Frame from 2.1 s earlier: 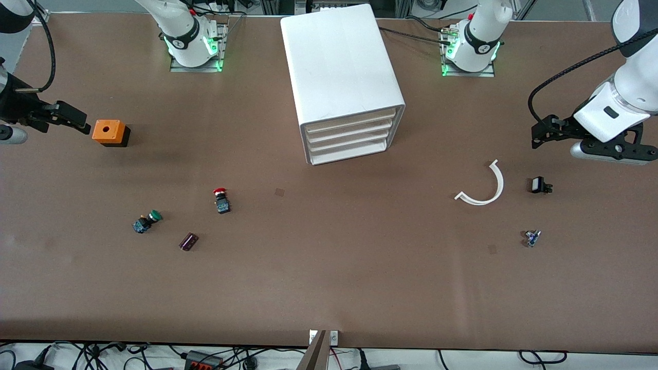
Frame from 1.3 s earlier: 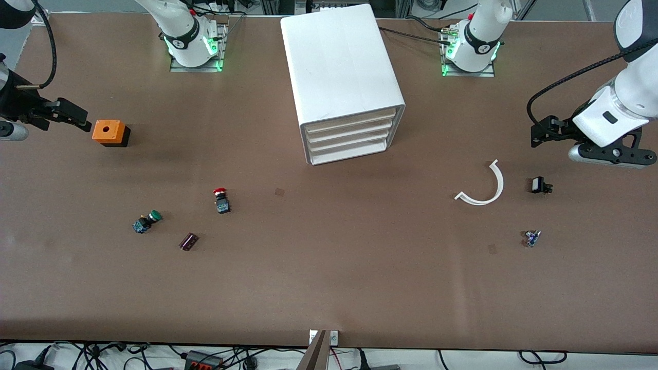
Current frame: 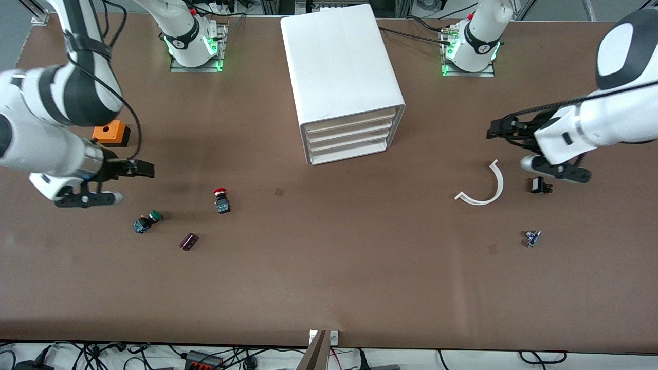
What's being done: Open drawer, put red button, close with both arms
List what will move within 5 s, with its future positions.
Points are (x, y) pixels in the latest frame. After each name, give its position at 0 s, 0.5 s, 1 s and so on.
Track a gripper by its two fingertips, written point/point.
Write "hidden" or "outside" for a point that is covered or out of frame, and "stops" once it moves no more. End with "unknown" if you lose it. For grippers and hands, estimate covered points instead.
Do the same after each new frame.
red push button: (222, 200) (222, 200) (222, 200) (222, 200) (222, 200) (222, 201) (223, 206) (223, 212) hidden (345, 174) hidden
white drawer: (347, 107) (347, 107) (347, 107) (347, 107) (347, 107) (347, 112) (351, 135) (353, 142) stops
robot's left gripper: (487, 134)/(519, 144) (430, 136)/(450, 148) (393, 137)/(398, 152) (372, 131)/(372, 146) (365, 127)/(364, 134) (365, 127)/(364, 129) (368, 154)/(368, 157) (383, 170)/(384, 181) (429, 179)/(438, 194) (479, 180)/(505, 190) (562, 195)/(606, 202)
robot's right gripper: (118, 176)/(151, 175) (168, 196)/(198, 192) (195, 203)/(223, 198) (201, 205)/(228, 199) (206, 206)/(233, 200) (211, 206)/(229, 202) (214, 213)/(226, 210) (223, 224)/(237, 219) (291, 196)/(304, 188) (327, 181)/(340, 174) (342, 169)/(354, 163)

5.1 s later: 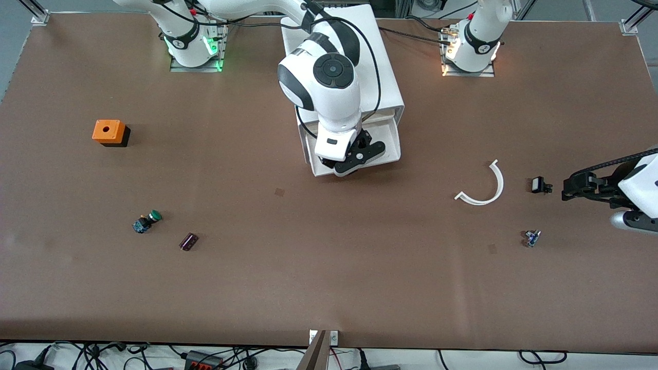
red push button: hidden hidden hidden hidden hidden (351, 153) (351, 153) (350, 151) hidden hidden (345, 125)
white drawer: (353, 142) (353, 142) (353, 142) (353, 142) (353, 142) (353, 142) (353, 142) (352, 140) (349, 121) (347, 109) (347, 107)
robot's left gripper: (564, 197)/(608, 204) (553, 206)/(595, 209) (549, 206)/(591, 208) (543, 204)/(584, 207) (514, 185)/(553, 191) (454, 198)/(488, 199) (367, 203)/(396, 202) (351, 184)/(379, 182) (345, 154)/(372, 154) (342, 143)/(369, 142) (359, 165)/(387, 163)
robot's right gripper: (340, 168)/(353, 161) (341, 162)/(353, 156) (344, 160)/(355, 154) (338, 162)/(366, 152) (272, 203)/(307, 201) (158, 214)/(196, 216) (87, 206)/(127, 209) (57, 188)/(96, 192) (30, 163)/(68, 168) (39, 153)/(78, 157) (47, 139)/(85, 141)

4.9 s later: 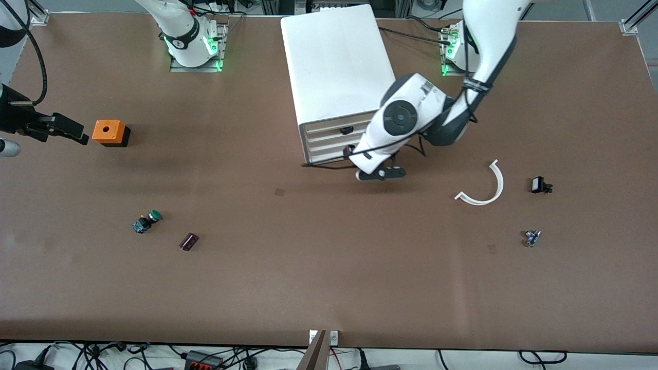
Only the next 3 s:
robot's left gripper: (352, 158)/(380, 156) (439, 191)/(472, 191) (515, 189)/(554, 194) (541, 158)/(583, 163) (544, 146)/(585, 150) (539, 143)/(581, 148) (538, 143)/(580, 148)

